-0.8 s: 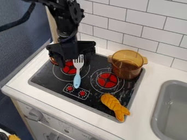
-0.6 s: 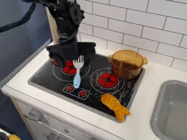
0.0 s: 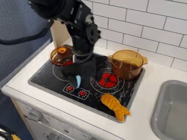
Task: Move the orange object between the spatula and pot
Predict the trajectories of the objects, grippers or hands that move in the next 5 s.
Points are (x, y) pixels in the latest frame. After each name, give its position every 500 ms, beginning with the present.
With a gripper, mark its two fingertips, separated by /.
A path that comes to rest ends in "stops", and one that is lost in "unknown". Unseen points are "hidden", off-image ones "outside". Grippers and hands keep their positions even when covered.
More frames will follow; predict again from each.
orange plush shrimp: (115, 107) (115, 107) (118, 108) (125, 107) (131, 108) (121, 85) (97, 57) (88, 58) (86, 61) (93, 65) (94, 66)
black robot gripper: (75, 88)/(98, 81) (93, 98)/(114, 86) (106, 105)/(123, 96) (113, 106)/(126, 98) (120, 107)/(130, 100) (110, 85)/(121, 78) (87, 55)/(100, 51) (81, 56)/(93, 55) (80, 59)/(92, 59) (86, 63)/(100, 63) (84, 63)/(104, 64)

